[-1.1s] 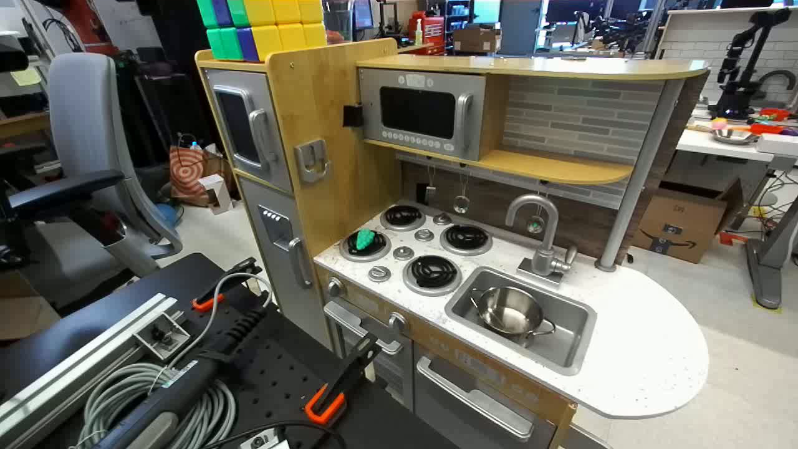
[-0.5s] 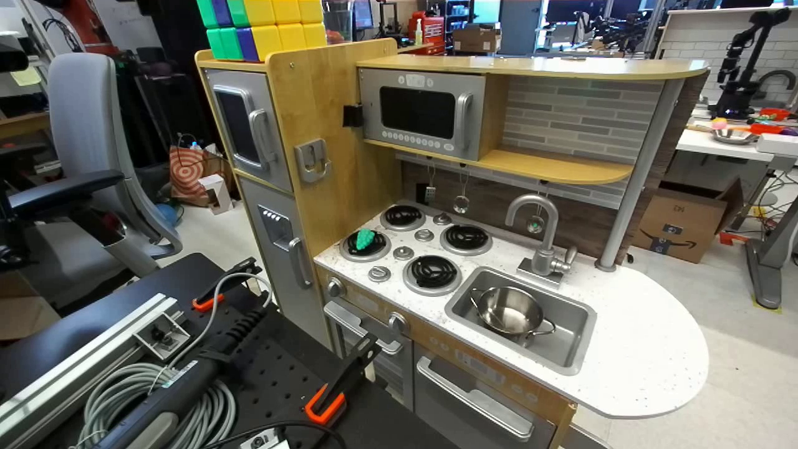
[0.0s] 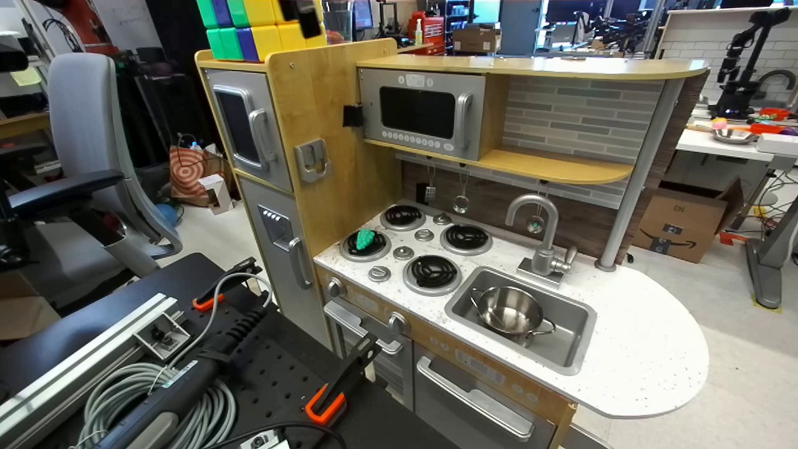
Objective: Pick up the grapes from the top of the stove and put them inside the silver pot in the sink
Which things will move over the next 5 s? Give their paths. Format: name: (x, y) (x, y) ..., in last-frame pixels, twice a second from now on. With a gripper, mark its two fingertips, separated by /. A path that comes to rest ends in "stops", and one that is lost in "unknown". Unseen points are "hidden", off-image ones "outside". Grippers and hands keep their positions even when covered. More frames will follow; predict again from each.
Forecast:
gripper: (316, 35)/(297, 21) (405, 102)/(386, 86) (410, 111)/(373, 98) (399, 126)/(347, 113) (408, 138)/(354, 132) (415, 146)/(355, 146) (409, 148)/(348, 153) (396, 152)/(346, 165) (396, 154)/(346, 166) (378, 175)/(334, 183) (402, 205)/(363, 212)

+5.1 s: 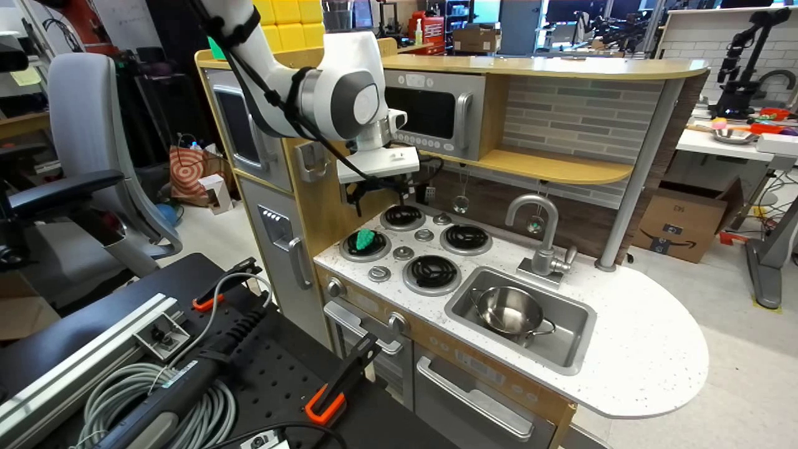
green toy grapes: (365, 239) (365, 239) (365, 239) (365, 239) (365, 239) (364, 238) (373, 241) (416, 254) (474, 282) (510, 290) (525, 278)
gripper: (401, 206)/(363, 214) (382, 202)/(347, 212) (383, 207)/(347, 215) (381, 225)/(346, 229) (382, 233)/(349, 237) (379, 236)/(356, 239) (377, 241)/(361, 242) (431, 255)/(413, 255) (494, 293)/(472, 287) (527, 303)/(505, 292) (545, 289)/(524, 278)

